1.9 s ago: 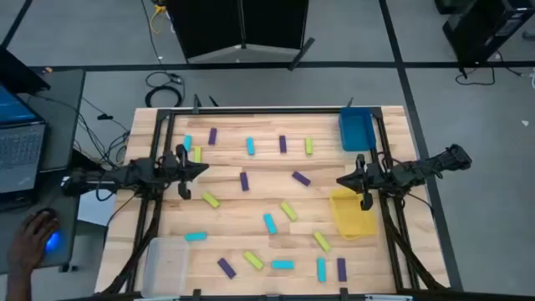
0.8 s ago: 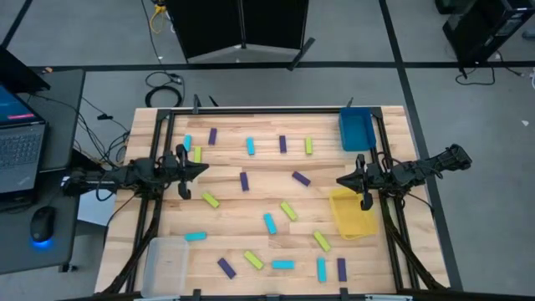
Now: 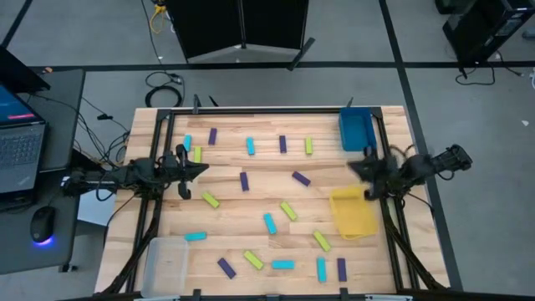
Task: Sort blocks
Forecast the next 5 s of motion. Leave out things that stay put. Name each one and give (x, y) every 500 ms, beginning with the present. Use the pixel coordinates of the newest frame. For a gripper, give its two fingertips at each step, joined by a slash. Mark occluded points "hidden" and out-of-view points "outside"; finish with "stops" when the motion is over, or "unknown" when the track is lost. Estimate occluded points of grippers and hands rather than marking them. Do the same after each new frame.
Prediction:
purple block: (301, 178) (301, 178) (301, 178) hidden hidden (301, 178) (301, 178) (299, 177) (297, 176) (275, 183) (224, 208)
robot's left gripper: (209, 167)/(209, 167) (206, 163)/(206, 163) (207, 169)/(207, 169) (207, 170)/(207, 170) (209, 171)/(209, 171) (209, 169)/(209, 170) (209, 169)/(209, 169) (209, 168)/(209, 169) (209, 168)/(209, 168) (209, 168)/(209, 168) (195, 156)/(195, 157)
robot's right gripper: (348, 161)/(348, 159) (331, 158)/(331, 157) (306, 172)/(306, 170) (279, 178)/(279, 176) (292, 180)/(294, 175) (298, 185)/(305, 172) (298, 182)/(305, 170) (297, 184)/(303, 172) (297, 182)/(300, 177) (271, 183)/(273, 178) (219, 215)/(220, 208)

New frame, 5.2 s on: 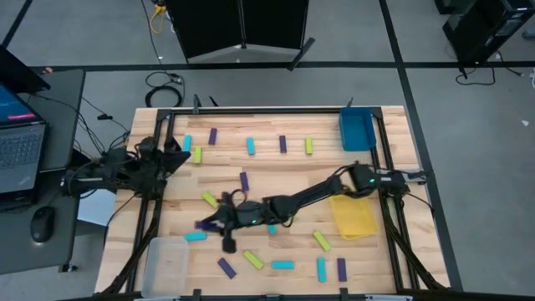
purple block: (204, 225) (183, 241) (181, 237) (188, 229) (203, 213) (228, 189) (229, 185) (229, 181) stops
robot's left gripper: (191, 154)/(191, 155) (187, 153)/(186, 155) (189, 154)/(188, 155) (193, 169)/(193, 171) (201, 173)/(201, 175) (215, 175)/(214, 180) (220, 176)/(219, 183) (225, 176)/(225, 183) (229, 177)/(229, 181) stops
robot's right gripper: (201, 229)/(201, 222) (181, 245)/(180, 238) (178, 242)/(178, 235) (178, 236)/(178, 228) (204, 215)/(205, 208) (226, 191)/(228, 184) (228, 183)/(230, 177) (227, 181)/(228, 175) (226, 182)/(228, 176) (226, 182)/(228, 176) (228, 191)/(234, 173)

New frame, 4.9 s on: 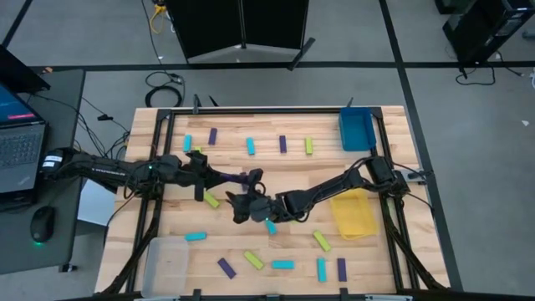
purple block: (231, 177) (229, 191) (217, 209) (200, 227) (183, 246) (174, 257) stops
robot's left gripper: (229, 177)/(229, 179) (227, 192)/(226, 194) (214, 209)/(214, 211) (191, 233)/(191, 235) (165, 245)/(166, 247) (172, 251)/(174, 258) (206, 203)/(207, 212) (216, 191)/(218, 200) (210, 192)/(209, 202) (214, 195)/(211, 207) (214, 196)/(212, 203)
robot's right gripper: (226, 191)/(232, 174) (231, 196)/(237, 180) (242, 222)/(243, 204) (244, 210)/(246, 193) (247, 205)/(249, 188) (246, 206)/(247, 189) (245, 202)/(245, 183) (274, 178)/(279, 163) (290, 184)/(296, 168) (291, 186)/(296, 170) (292, 189)/(296, 172)

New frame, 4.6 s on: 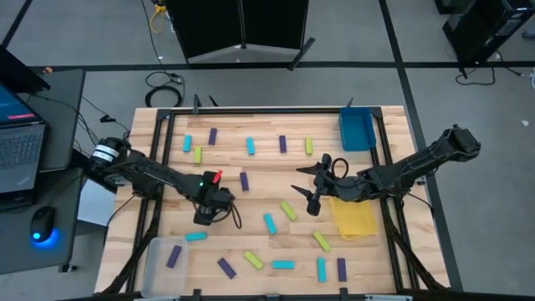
lime green block: hidden hidden hidden (299, 195) (337, 198) (346, 204) (341, 209) (338, 212) stops
robot's left gripper: (215, 193)/(212, 206) (214, 197)/(213, 202) (236, 195)/(235, 200) (304, 189)/(304, 195) (345, 200)/(345, 205) (348, 195)/(349, 207) (338, 186)/(339, 197) (266, 158)/(268, 167) (228, 147)/(230, 156) (213, 145)/(213, 155) (211, 146)/(212, 155)
robot's right gripper: (291, 186)/(296, 170) (293, 188)/(297, 171) (314, 184)/(316, 165) (351, 163)/(351, 142) (350, 165)/(349, 143) (346, 170)/(346, 147) (345, 164)/(347, 142) (294, 142)/(303, 128) (250, 145)/(260, 134) (243, 146)/(255, 137) (245, 147)/(258, 139)

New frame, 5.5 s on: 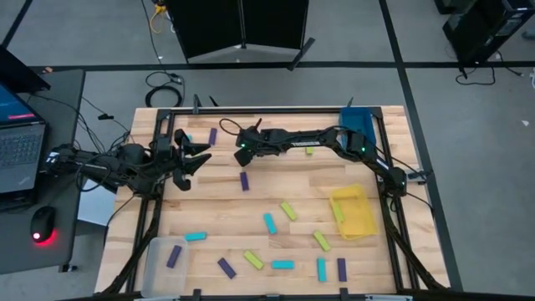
robot's right gripper: (245, 152)/(257, 145) (243, 152)/(254, 142) (250, 172)/(261, 161) (238, 150)/(251, 142) (238, 148)/(255, 139) (242, 153)/(259, 144) (242, 155)/(258, 147) (243, 154)/(254, 150) (246, 154)/(251, 152) (245, 155)/(251, 152) (255, 148)/(260, 145)

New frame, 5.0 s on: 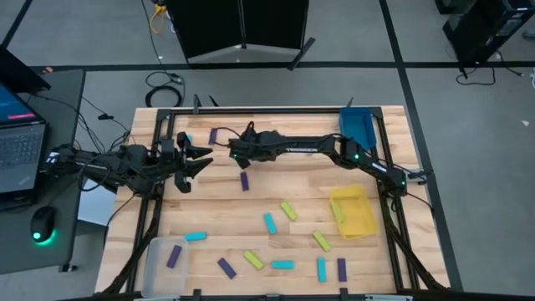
robot's left gripper: (213, 150)/(213, 159) (213, 150)/(213, 159) (212, 148)/(213, 157) (212, 146)/(214, 153) (226, 153)/(231, 159) (238, 157)/(248, 164) (236, 171)/(255, 177) (238, 179)/(257, 182) (238, 182)/(250, 183) (242, 180)/(247, 182) (233, 189)/(236, 194)
robot's right gripper: (255, 148)/(260, 145) (288, 130)/(293, 126) (341, 133)/(347, 132) (352, 129)/(363, 128) (326, 122)/(339, 118) (320, 123)/(332, 116) stops

